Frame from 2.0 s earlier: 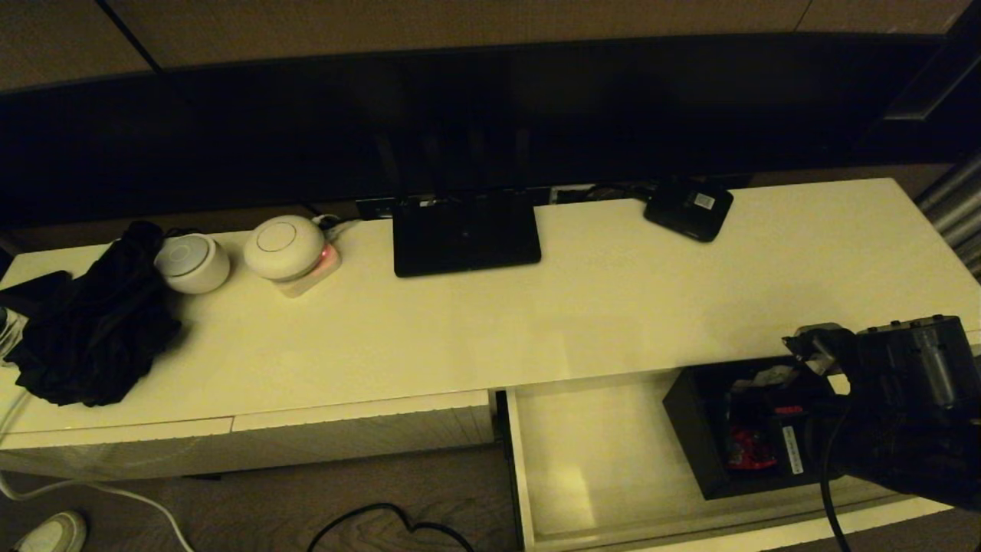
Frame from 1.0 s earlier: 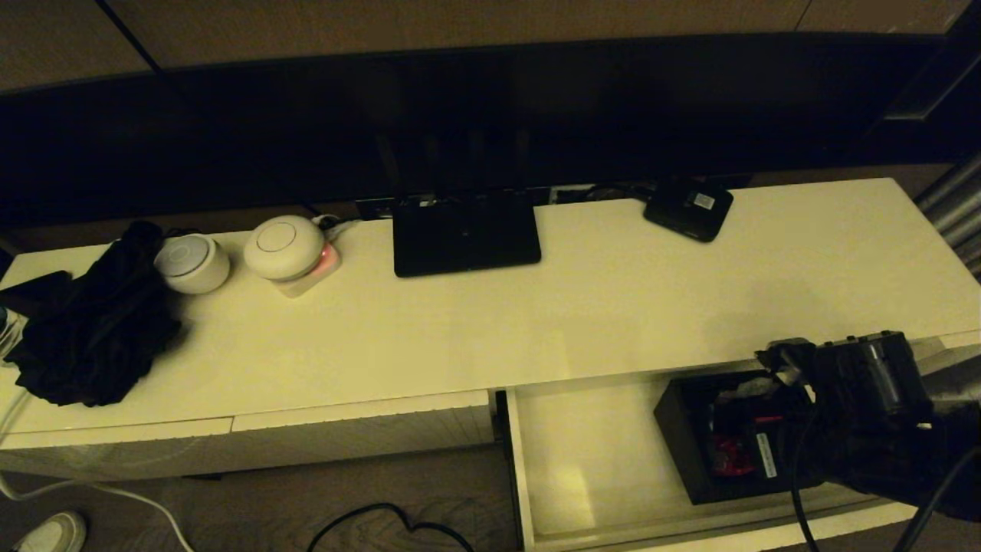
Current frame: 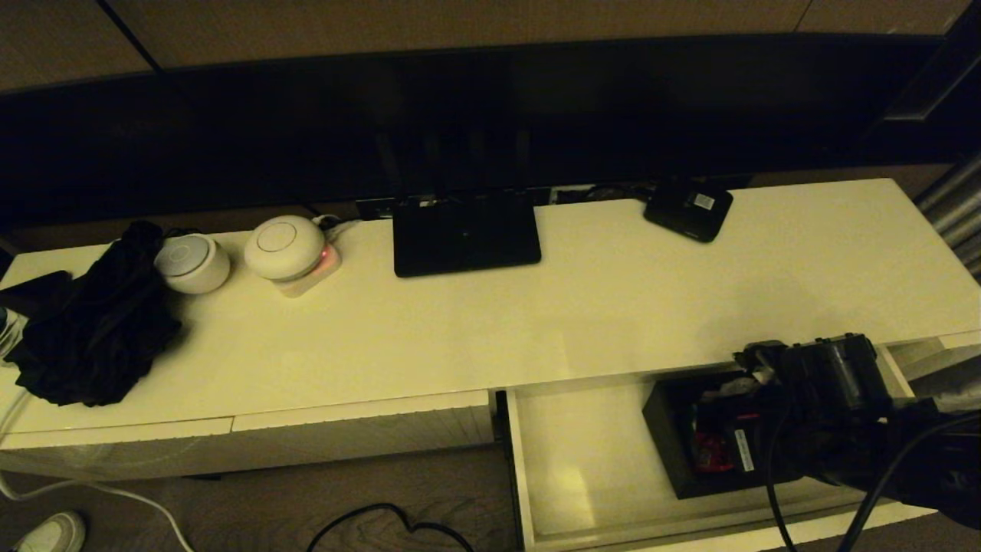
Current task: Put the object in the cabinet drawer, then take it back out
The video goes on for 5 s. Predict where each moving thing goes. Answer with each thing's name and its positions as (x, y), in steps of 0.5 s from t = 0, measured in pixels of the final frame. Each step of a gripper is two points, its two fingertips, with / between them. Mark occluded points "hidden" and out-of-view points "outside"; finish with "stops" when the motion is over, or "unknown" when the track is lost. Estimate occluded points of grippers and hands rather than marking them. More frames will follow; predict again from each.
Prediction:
robot's right gripper: (728, 432)/(731, 432) (726, 436)/(728, 435) (714, 436)/(742, 432) (706, 428)/(761, 419) (726, 428)/(794, 414) (785, 447)/(834, 432) (864, 486)/(865, 485) outside outside outside outside

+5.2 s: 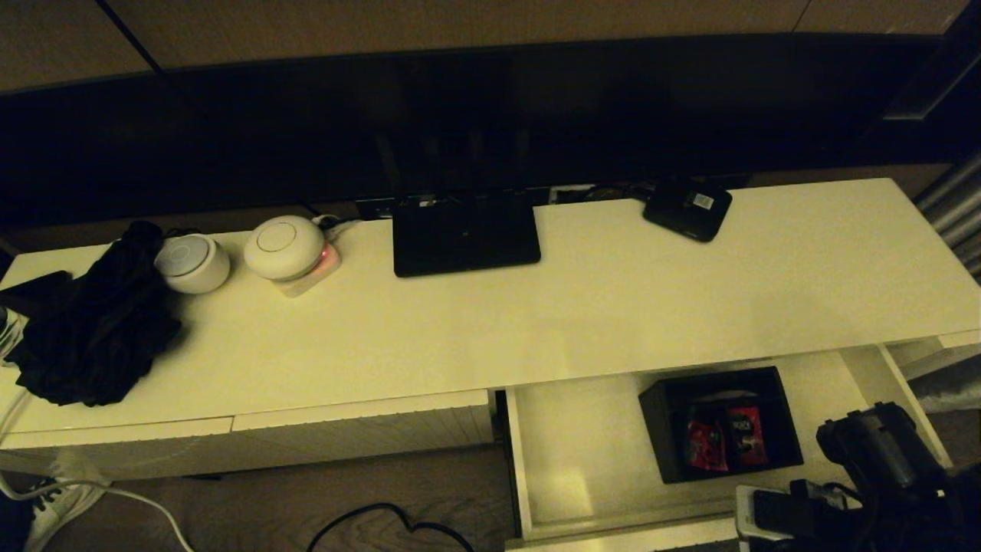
black box with red packets: (719, 423) (707, 394) (699, 370) (691, 351) hidden hidden hidden hidden hidden hidden hidden
white cabinet drawer: (720, 440) (712, 408) (704, 382) (696, 355) (691, 337) stops
robot's right gripper: (758, 549)/(757, 547) (736, 504)/(736, 502) (724, 463)/(724, 461) (712, 423)/(713, 422) (703, 399)/(704, 397) (711, 384)/(711, 383) (746, 421)/(746, 419) (821, 472)/(821, 470) (945, 525)/(946, 523) outside (841, 544)/(841, 542)

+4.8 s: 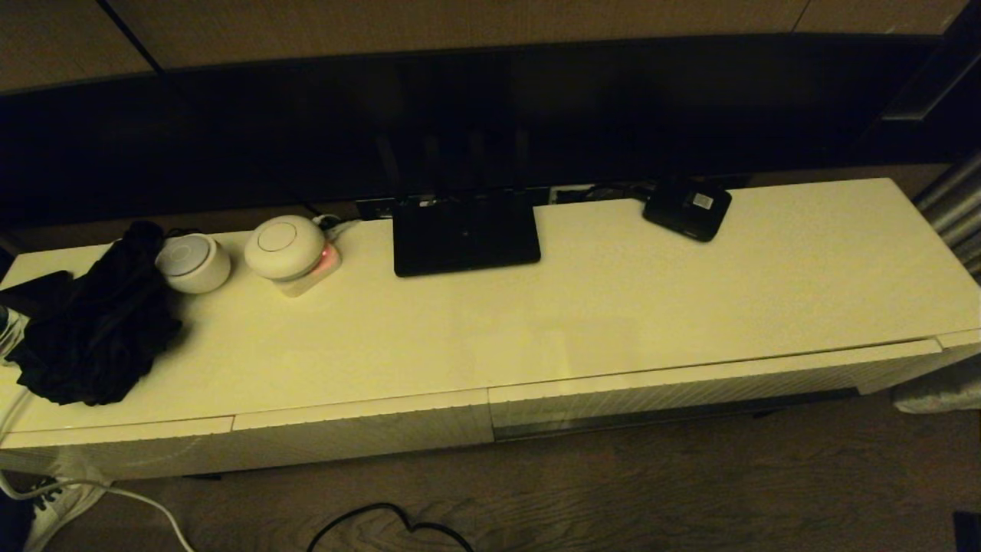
robot's right gripper: outside (779, 516)/(779, 514) (727, 482)/(726, 470) (719, 514)/(714, 455) (703, 519)/(693, 446) (686, 502)/(677, 429) (679, 490)/(671, 418) (674, 488)/(667, 417) (673, 487)/(665, 417) (678, 502)/(669, 429) (683, 525)/(670, 449)

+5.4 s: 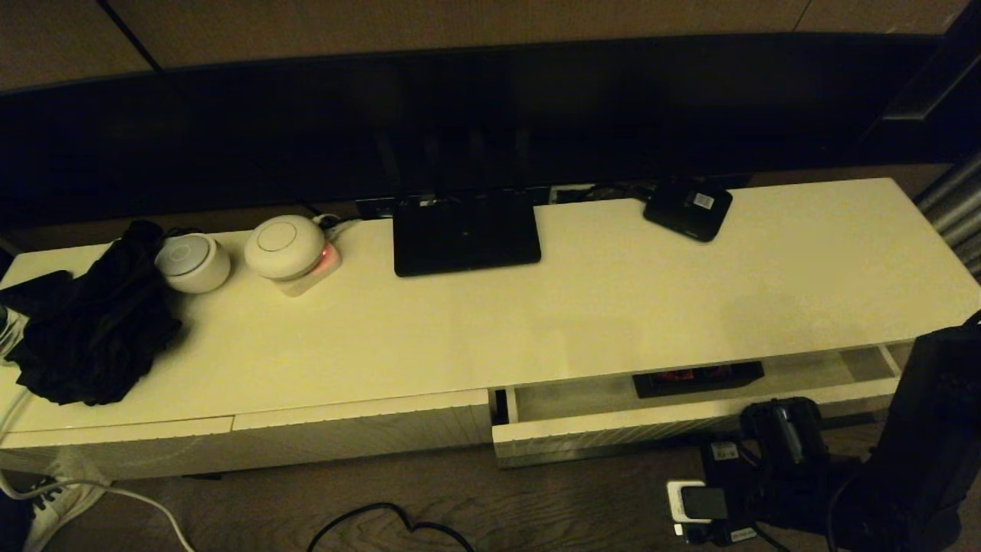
robot's right gripper: (688, 531)/(674, 452) (704, 530)/(689, 446) outside/(733, 481) (804, 519)/(804, 517) (875, 491)/(876, 489) (794, 398)/(796, 398) (736, 382)/(738, 382) (720, 385)/(722, 385) (714, 376)/(715, 376) (709, 377)/(711, 377) (706, 377)/(707, 377)

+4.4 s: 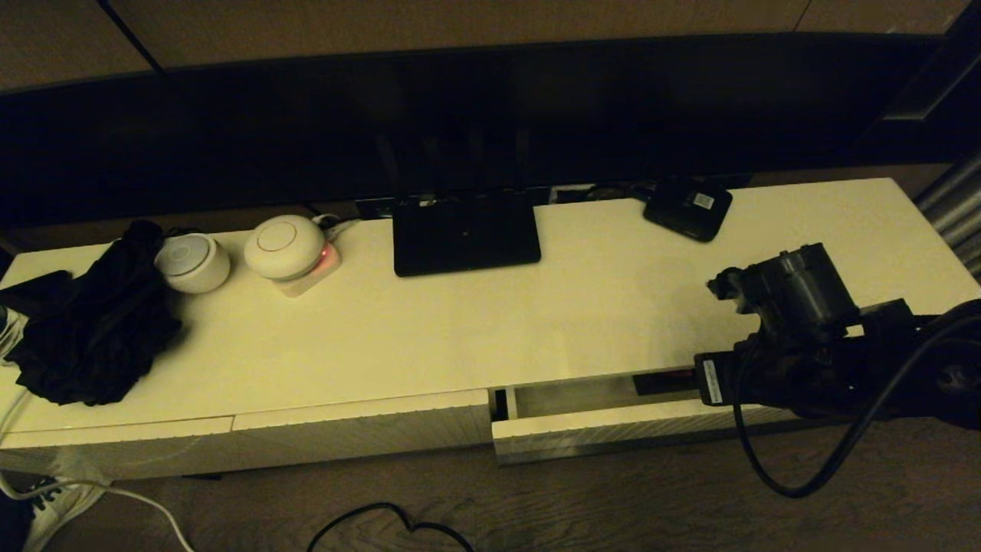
black box with red packets: (691, 348) (691, 348) (694, 356) (698, 366) (706, 388) (710, 401) (714, 414) (718, 426) (719, 431) stops
white cabinet drawer: (697, 356) (697, 356) (700, 364) (703, 376) (710, 401) (714, 415) (718, 429) (721, 441) (722, 447) stops
robot's right gripper: (708, 373)/(710, 373) (706, 378)/(708, 378) (710, 394)/(711, 394) (717, 413)/(719, 412) (730, 442)/(731, 441) (736, 461)/(737, 461) (740, 493)/(742, 493) (755, 536)/(756, 536) (752, 521)/(753, 520) (772, 463)/(774, 463) (757, 448)/(804, 443)

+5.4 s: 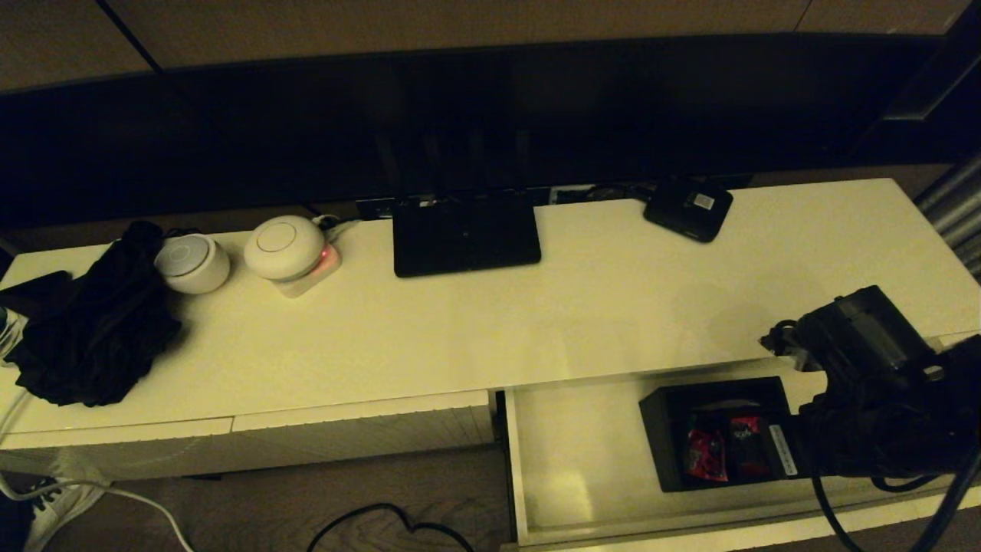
robot's right gripper: (733, 451)/(802, 446) (707, 449)/(783, 444) (699, 447)/(776, 441) (688, 420)/(764, 419) (690, 429)/(766, 427) (685, 430)/(760, 431) (683, 434)/(759, 435) (683, 434)/(758, 436) (709, 438)/(736, 439) (720, 442)/(723, 442) (721, 433)/(724, 433)

